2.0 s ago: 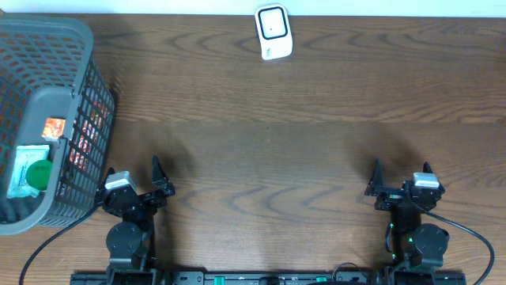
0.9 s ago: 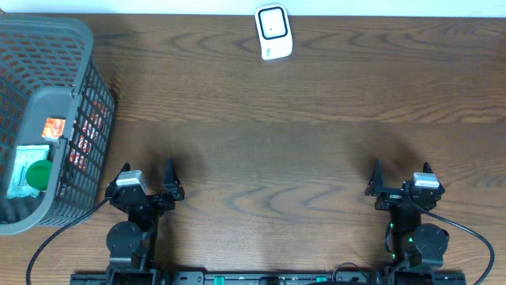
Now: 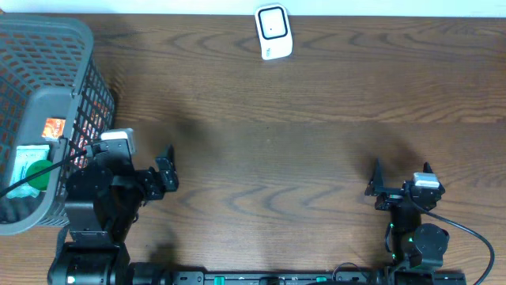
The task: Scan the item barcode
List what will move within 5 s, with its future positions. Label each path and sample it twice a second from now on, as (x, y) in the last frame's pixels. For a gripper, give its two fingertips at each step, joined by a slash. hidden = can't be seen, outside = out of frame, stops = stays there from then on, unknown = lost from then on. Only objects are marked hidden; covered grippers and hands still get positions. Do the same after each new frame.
green-lidded white jar: (41, 174) (41, 174) hidden (41, 174) (41, 174) (41, 174) (41, 174) (41, 174) hidden (32, 168) hidden
robot's left gripper: (125, 148)/(171, 146) (141, 150)/(184, 150) (93, 108)/(147, 98) outside/(9, 81) outside/(22, 128) (7, 178)/(41, 145) (9, 188)/(42, 157) (33, 198)/(63, 169) (46, 200)/(68, 179) (32, 191)/(54, 169) outside/(4, 89)

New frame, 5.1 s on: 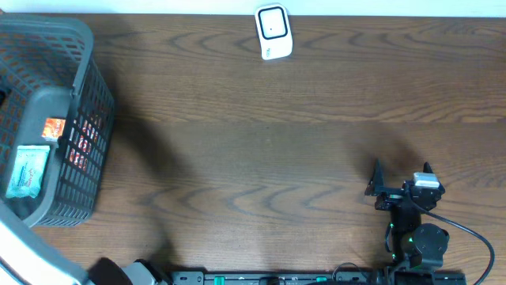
green-lidded white jar: hidden (119, 51) (230, 80) (240, 112) (244, 124) stops
robot's left gripper: outside/(4, 76) (134, 62)/(158, 44) (227, 104)/(252, 94) (232, 127)/(253, 115) (235, 140)/(257, 130) (231, 147)/(262, 135) (204, 81)/(243, 60) (13, 118)/(41, 71) outside/(38, 80) outside/(47, 88) (13, 112)/(58, 111)

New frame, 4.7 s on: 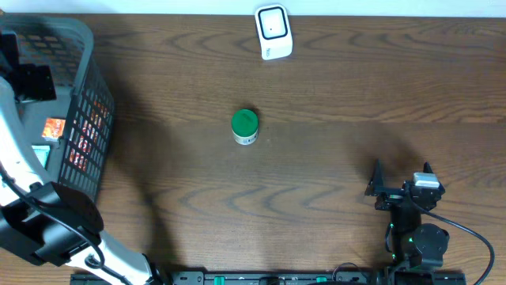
small orange packet: (54, 128) (54, 128) (54, 128) (54, 128) (63, 101) (73, 75) (138, 66) (253, 95) (298, 140) (294, 146) (292, 144)
robot's left gripper: outside/(46, 92) (25, 123)/(66, 122) (38, 129)/(75, 130) (44, 130)/(75, 130) (48, 131)/(70, 130) (2, 95)/(31, 91) (120, 49)/(148, 54) (249, 79)/(268, 94) (295, 124)/(303, 143) (295, 132)/(299, 154) (292, 124)/(293, 146)

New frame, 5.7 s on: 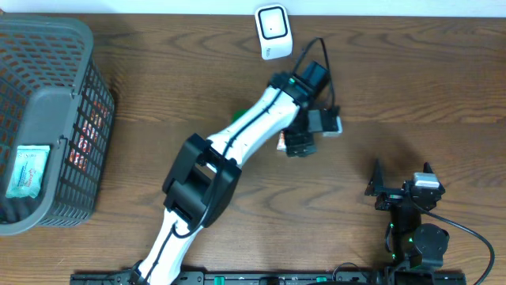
small orange packet: (289, 141) (290, 141) hidden hidden hidden hidden (277, 126) (277, 126) (278, 128) (281, 135) (285, 140)
robot's left gripper: (304, 129)/(307, 154) (319, 132)/(321, 137) (308, 147)/(310, 150) (296, 146)/(298, 149) (283, 136)/(285, 139) (294, 122)/(295, 123) (287, 91)/(288, 92) (276, 86)/(278, 87) (274, 103)/(275, 104) (277, 119)/(277, 120) (285, 123)/(287, 126)

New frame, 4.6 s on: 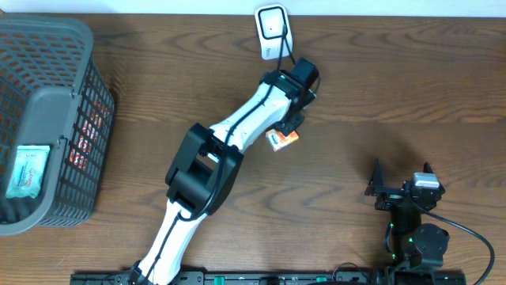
robot's left gripper: (279, 121)/(280, 122) (283, 121)/(289, 129) (251, 42)/(286, 72) (11, 55)/(65, 35) outside outside/(43, 148) (22, 177)/(65, 170) (7, 185)/(51, 181) (2, 180)/(38, 179) (17, 182)/(20, 182) (31, 156)/(34, 156)

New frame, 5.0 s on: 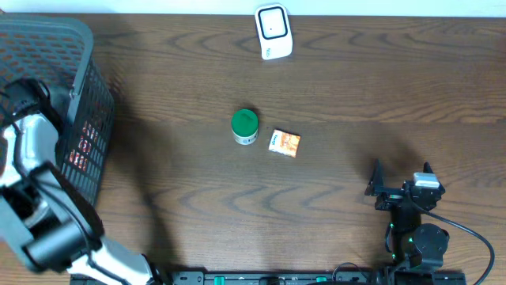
teal wipes pack: hidden hidden (58, 66) (216, 80) (295, 125) (301, 131) (300, 130) (298, 133) (308, 151) (310, 163) (309, 162)
robot's left gripper: (31, 156)/(34, 156) (16, 119)/(19, 117) (78, 71)/(81, 70) (228, 92)/(229, 93) (300, 134)/(300, 136) (305, 140)/(304, 141) (303, 137)/(303, 138) (292, 135)/(293, 136) (306, 162)/(308, 163) (310, 170)/(311, 171) (302, 163)/(316, 176)

